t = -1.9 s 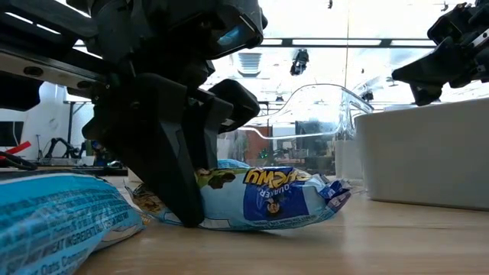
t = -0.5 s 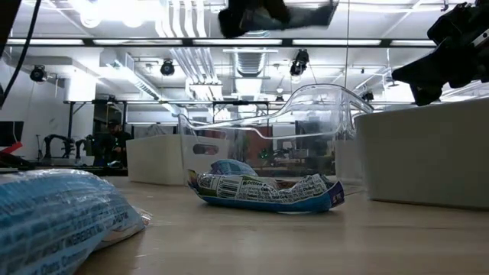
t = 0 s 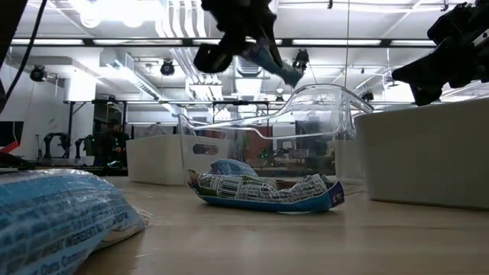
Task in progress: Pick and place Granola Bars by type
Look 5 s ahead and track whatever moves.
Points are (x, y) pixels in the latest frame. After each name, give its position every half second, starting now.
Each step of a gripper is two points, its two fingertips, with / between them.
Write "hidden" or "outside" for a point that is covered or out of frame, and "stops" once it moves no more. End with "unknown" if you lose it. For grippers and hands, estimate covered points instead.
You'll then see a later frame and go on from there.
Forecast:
blue Quaker Chewy granola bar: (270, 61) (273, 88) (288, 162) (292, 173) stops
left gripper: (278, 66)/(258, 61) (281, 89)/(267, 91) (289, 90)/(273, 105) (285, 66)/(271, 74) (276, 38)/(267, 37) (231, 8)/(237, 2) (228, 18)/(234, 14) (239, 75)/(245, 69) (233, 122)/(255, 124) (214, 158)/(246, 153) (200, 189)/(235, 182)

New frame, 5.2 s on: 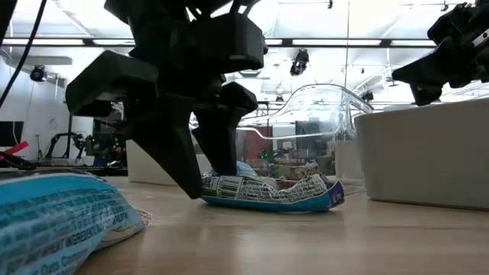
blue Quaker Chewy granola bar: (266, 192) (266, 192) (265, 192) (265, 191) (263, 174) (265, 118) (270, 54) (265, 70) (267, 86) (256, 156) (254, 174)
left gripper: (196, 199)/(231, 191) (206, 199)/(232, 192) (216, 199)/(234, 192) (221, 196)/(233, 190) (220, 180)/(231, 175) (239, 120)/(238, 118) (263, 50)/(248, 52) (267, 64)/(244, 67) (270, 81)/(249, 84) (272, 79)/(258, 92) (276, 38)/(265, 41)

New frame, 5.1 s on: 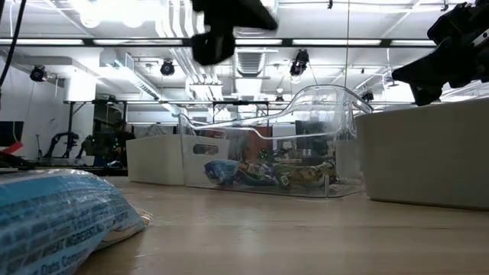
left gripper: (277, 27)/(267, 28) outside outside outside outside outside outside outside (79, 70)/(99, 68) (69, 103)/(118, 101) (49, 112)/(134, 112)

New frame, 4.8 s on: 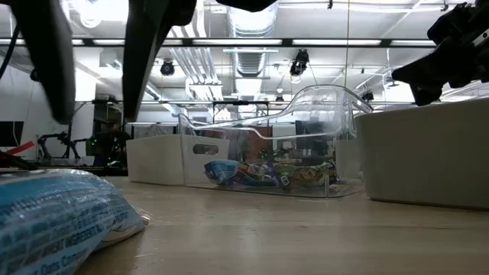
light blue and orange snack bar: (55, 223) (55, 223) (55, 223) (55, 223) (55, 223) (55, 223) (55, 223) (55, 223) (53, 223) (44, 222) (93, 109)
left gripper: (63, 124)/(130, 121) (28, 95)/(140, 97) (4, 90)/(115, 89) (22, 110)/(126, 99) (36, 152)/(134, 138) (48, 173)/(143, 159) (52, 208)/(145, 194) (52, 228)/(146, 212) (62, 240)/(145, 225) (81, 235)/(120, 230) (123, 168)/(155, 166)

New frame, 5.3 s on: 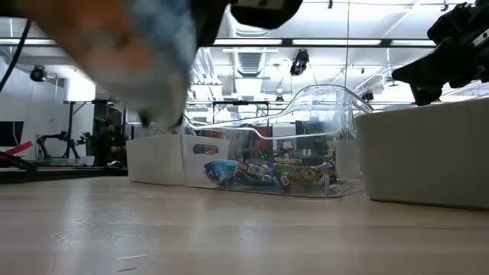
light blue and orange snack bar: (122, 42) (238, 20) (338, 3) (379, 2) (419, 1) (442, 19) (442, 35) (441, 37) hidden hidden hidden
left gripper: (147, 128)/(176, 128) outside outside outside outside (451, 25)/(440, 29) (439, 47)/(428, 52) (436, 51)/(425, 55) (434, 51)/(422, 57) (433, 50)/(419, 59) (432, 49)/(416, 60)

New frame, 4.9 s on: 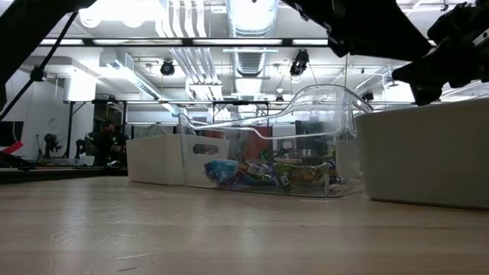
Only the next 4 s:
left gripper: (432, 49)/(416, 60) outside outside (172, 3)/(167, 1) (131, 38)/(127, 37) (116, 37)/(113, 35) (110, 41)/(107, 39) (107, 48)/(104, 46) (117, 64)/(114, 62)

